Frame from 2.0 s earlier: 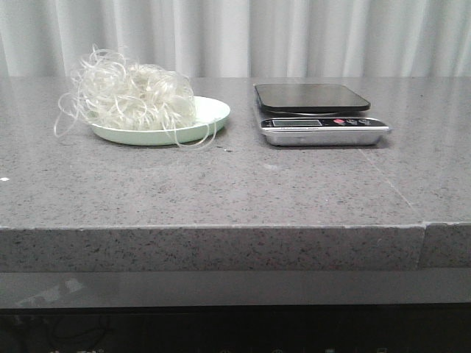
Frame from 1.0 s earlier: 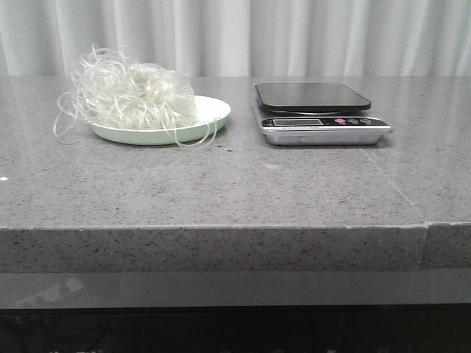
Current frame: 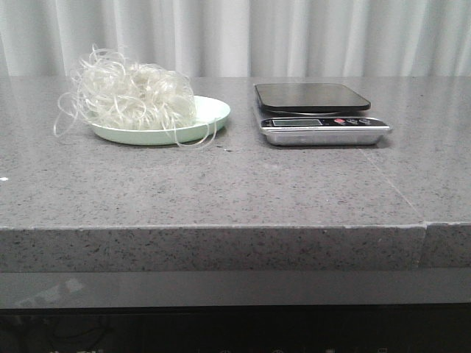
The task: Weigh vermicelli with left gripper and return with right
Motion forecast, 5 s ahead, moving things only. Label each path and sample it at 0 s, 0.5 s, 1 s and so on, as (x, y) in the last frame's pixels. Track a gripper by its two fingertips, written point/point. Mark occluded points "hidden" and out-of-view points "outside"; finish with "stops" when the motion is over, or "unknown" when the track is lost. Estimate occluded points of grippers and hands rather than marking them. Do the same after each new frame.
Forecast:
white vermicelli bundle: (132, 96) (132, 96) (132, 96) (132, 96) (133, 97) (135, 99) (139, 99) (158, 71) (186, 27) (256, 13) (317, 35)
left gripper: outside outside outside (7, 10)/(63, 10) (49, 45)/(102, 51) (94, 81)/(136, 91) (112, 93)/(125, 97) outside outside outside outside

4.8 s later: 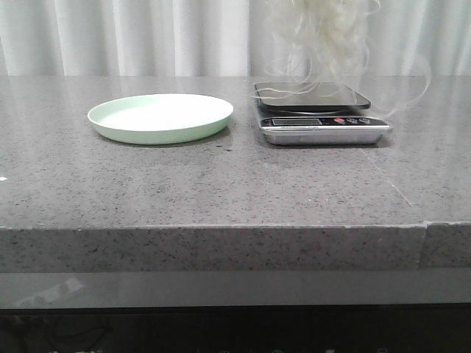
white vermicelli bundle: (321, 25) (312, 48) (305, 66) (303, 66) stops

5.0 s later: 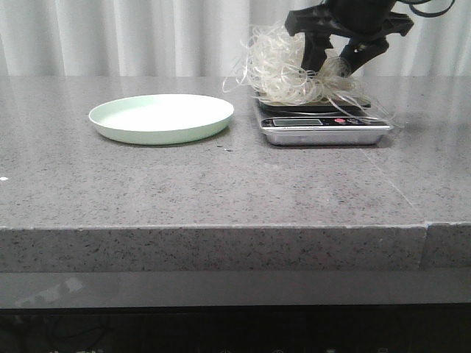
white vermicelli bundle: (301, 70) (299, 46) (297, 22) hidden (149, 72) (161, 86) (166, 95) stops
right gripper: (308, 75)/(339, 74) outside outside outside (147, 26)/(174, 21) (142, 33)/(178, 32) outside outside outside outside outside

